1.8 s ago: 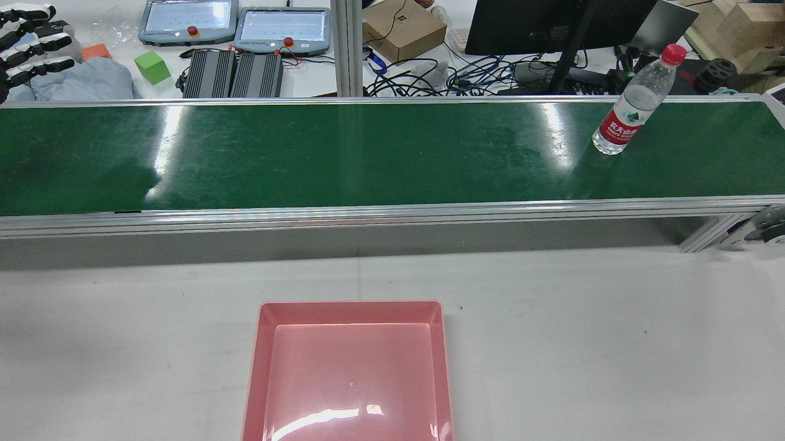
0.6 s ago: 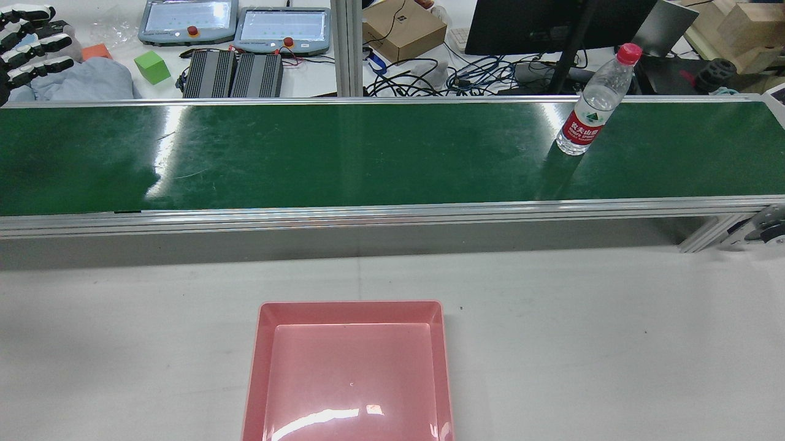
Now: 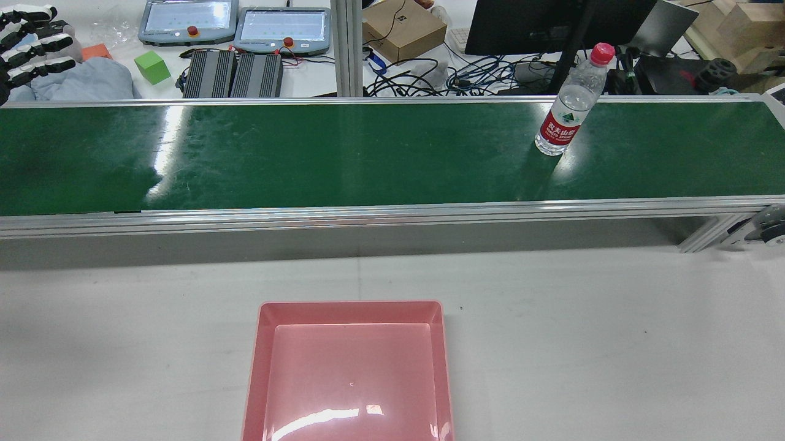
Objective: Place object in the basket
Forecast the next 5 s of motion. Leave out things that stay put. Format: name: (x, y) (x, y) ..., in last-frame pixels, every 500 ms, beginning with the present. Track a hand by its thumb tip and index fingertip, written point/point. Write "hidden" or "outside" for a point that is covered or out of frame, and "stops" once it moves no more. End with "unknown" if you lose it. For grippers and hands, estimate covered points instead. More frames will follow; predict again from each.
clear water bottle with red cap and label: (573, 102) (554, 102) (536, 102) (519, 102) (500, 102) (481, 102) (461, 102) (441, 102) (422, 102) (402, 102) (383, 102)

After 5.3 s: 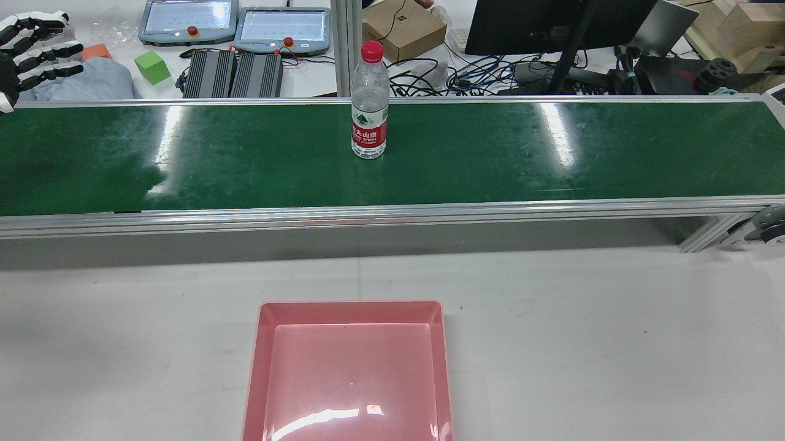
clear water bottle with red cap and label: (369, 102) (349, 102) (328, 102) (306, 102) (285, 102) (264, 102) (242, 102) (222, 102) (205, 101) (198, 93) (186, 82)
left robot hand: (11, 109)/(66, 17) (47, 106)/(91, 15) (99, 91)/(121, 3) (142, 104)/(162, 15) (175, 122)/(200, 33) (187, 119)/(213, 34) (200, 116)/(227, 35) (207, 115)/(237, 39) (214, 116)/(241, 45) (229, 111)/(230, 66) (184, 94)/(205, 88)

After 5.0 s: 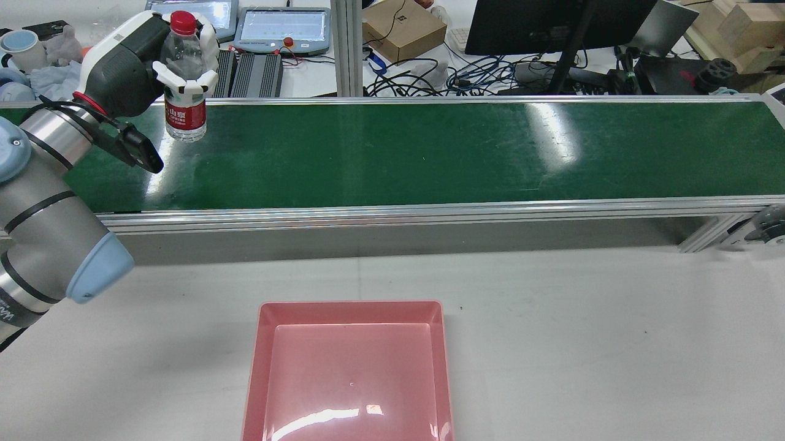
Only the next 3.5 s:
clear water bottle with red cap and label: (185, 78) (199, 117) (223, 170) (258, 240) (255, 258) (224, 279) (244, 323) (313, 360)
left robot hand: (183, 89)/(204, 83) (192, 138)/(220, 132) (215, 198)/(245, 195) (252, 271)/(281, 273) (243, 309)/(292, 247) (188, 327)/(271, 234) (135, 310)/(264, 199) (113, 304)/(258, 161)

